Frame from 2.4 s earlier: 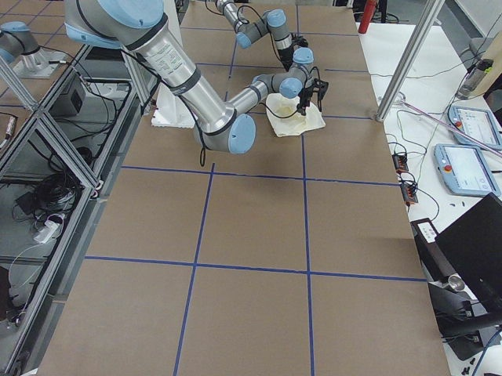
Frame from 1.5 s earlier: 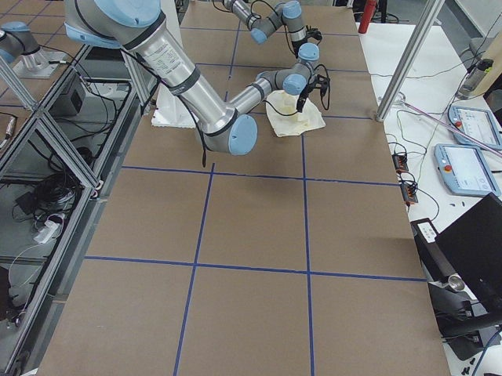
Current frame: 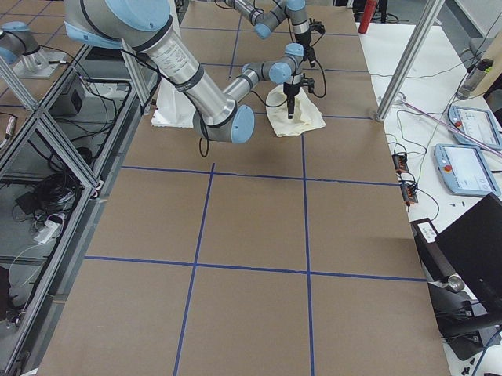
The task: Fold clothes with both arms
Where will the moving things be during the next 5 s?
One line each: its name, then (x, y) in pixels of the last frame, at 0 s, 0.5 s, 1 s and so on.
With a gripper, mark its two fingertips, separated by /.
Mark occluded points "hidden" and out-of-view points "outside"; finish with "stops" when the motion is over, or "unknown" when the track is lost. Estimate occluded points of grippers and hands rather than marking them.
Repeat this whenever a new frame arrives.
robot's left gripper: (305, 62)/(312, 68) (305, 60)/(312, 66) (304, 57)/(310, 62) (286, 65)/(291, 69) (276, 79)/(280, 80) (281, 87)/(283, 88) (280, 89)/(282, 89) (274, 94)/(275, 94) (266, 98)/(267, 98) (255, 99)/(255, 99) (251, 91)/(251, 90)
robot's right gripper: (289, 108)/(290, 119) (307, 109)/(309, 119) (320, 102)/(322, 113) (325, 101)/(328, 112) (328, 108)/(331, 121) (328, 109)/(331, 123) stops

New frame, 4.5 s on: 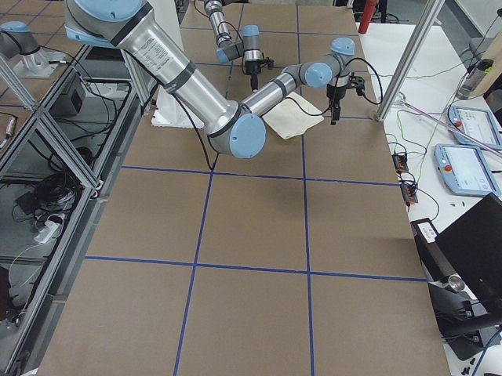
robot's left gripper: (255, 99)/(255, 99) (251, 91)/(251, 90) (259, 76)/(258, 75) (283, 48)/(280, 51) (300, 13)/(295, 20) outside outside outside/(279, 3) outside/(277, 4) outside/(278, 1) outside
robot's right gripper: (330, 111)/(332, 124) (330, 111)/(333, 125) (325, 116)/(327, 131) (320, 132)/(324, 148) (313, 164)/(321, 182) (294, 205)/(302, 229) (279, 225)/(285, 252) (271, 234)/(273, 262) (263, 241)/(263, 270) (259, 245)/(258, 274) (262, 251)/(258, 280)

